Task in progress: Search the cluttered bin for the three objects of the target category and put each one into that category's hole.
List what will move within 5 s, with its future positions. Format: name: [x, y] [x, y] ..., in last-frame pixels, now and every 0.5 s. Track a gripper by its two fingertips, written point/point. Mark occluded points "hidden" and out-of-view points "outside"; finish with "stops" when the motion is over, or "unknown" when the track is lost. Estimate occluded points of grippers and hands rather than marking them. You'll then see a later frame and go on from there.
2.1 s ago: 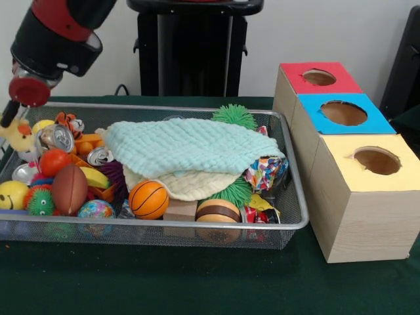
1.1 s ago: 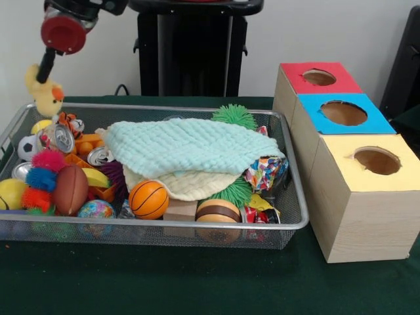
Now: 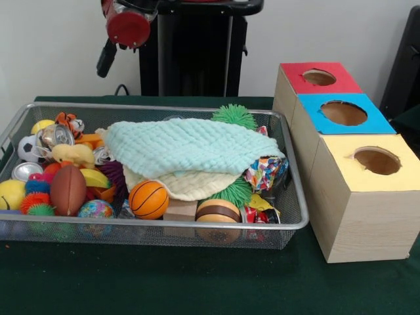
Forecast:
yellow plush duck: [73, 155] [73, 155] [73, 155] [73, 155] [73, 155] [73, 155] [73, 155] [73, 155] [73, 155] [74, 154] [84, 132]
gripper: [97, 68]/[97, 68] [92, 74]/[92, 74] [85, 100]/[82, 85] [80, 116]/[76, 100] [68, 131]/[65, 114] [67, 142]/[64, 126] [79, 152]/[75, 136] [86, 162]/[82, 146] [84, 167]/[80, 151] [83, 161]/[82, 159] [91, 144]/[91, 142]

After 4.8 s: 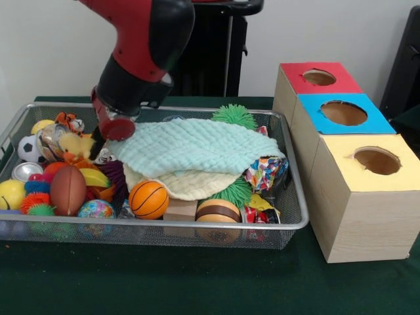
yellow plush duck: [77, 147] [100, 97] [136, 69] [182, 65] [222, 68] [251, 67] [274, 58] [287, 54] [290, 61] [294, 66] [300, 67]
gripper: [88, 152]/[87, 150] [109, 104]/[109, 102] [142, 74]/[141, 72] [189, 69]/[188, 68] [232, 72]/[231, 71] [260, 71]/[258, 70] [282, 63]/[281, 61] [295, 58]/[294, 57] [297, 65]/[296, 64] [302, 73]/[302, 72] [308, 72]/[308, 71]

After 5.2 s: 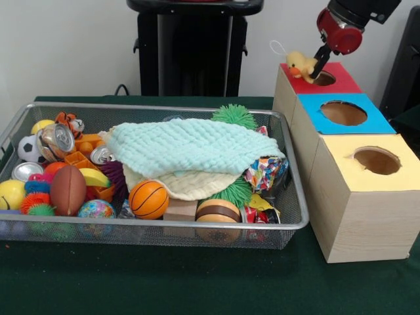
yellow plush duck: [302, 67] [305, 65] [307, 68] [310, 69] [314, 69] [317, 66] [321, 61] [316, 63] [311, 70] stops
gripper: [310, 72]/[309, 71] [314, 71]/[313, 69] [314, 74]/[313, 73] [317, 84]/[314, 77] [319, 85]/[314, 75] [324, 83]/[319, 73] [327, 76]/[323, 66] [321, 80]/[318, 69] [316, 88]/[315, 77] [308, 84]/[308, 83] [309, 85]/[308, 83]

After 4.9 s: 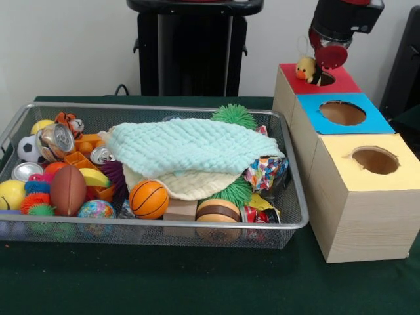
yellow plush duck: [308, 71] [308, 66] [312, 62] [313, 64] [313, 73] [314, 73] [315, 72] [314, 65] [316, 60] [319, 58] [319, 67]
gripper: [308, 85]/[308, 83] [311, 80]/[310, 78] [315, 68]/[315, 67] [316, 76]/[316, 75] [317, 92]/[314, 81] [318, 92]/[314, 81] [319, 91]/[315, 80] [317, 79]/[316, 76] [317, 71]/[317, 70] [321, 69]/[321, 68] [333, 67]/[331, 64]

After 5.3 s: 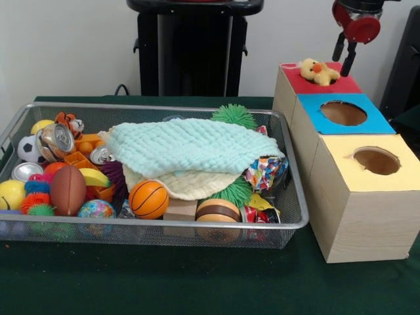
yellow plush duck: [319, 72] [319, 72] [319, 72] [319, 72] [319, 72] [315, 76] [312, 78] [312, 79] hidden hidden hidden
gripper: [340, 71]/[333, 60] [346, 73]/[338, 61] [345, 62]/[339, 52] [329, 48]/[329, 48] [318, 55]/[318, 55] [314, 70]/[314, 70] [316, 81]/[316, 81] [323, 71]/[323, 71] [325, 40]/[325, 40] [271, 45]/[271, 45] [197, 57]/[197, 57]

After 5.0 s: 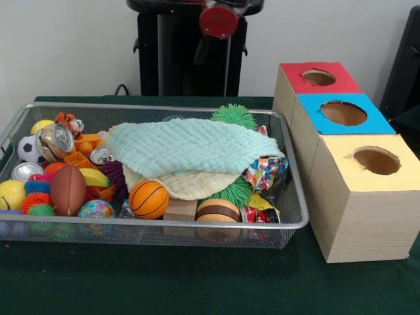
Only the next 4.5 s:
gripper: [197, 57]/[197, 57] [141, 59]/[141, 59] [102, 63]/[102, 63] [84, 80]/[84, 80] [79, 107]/[80, 103] [78, 122]/[79, 106] [76, 128]/[76, 111] [74, 129]/[72, 112] [82, 120]/[78, 104] [93, 123]/[88, 107]

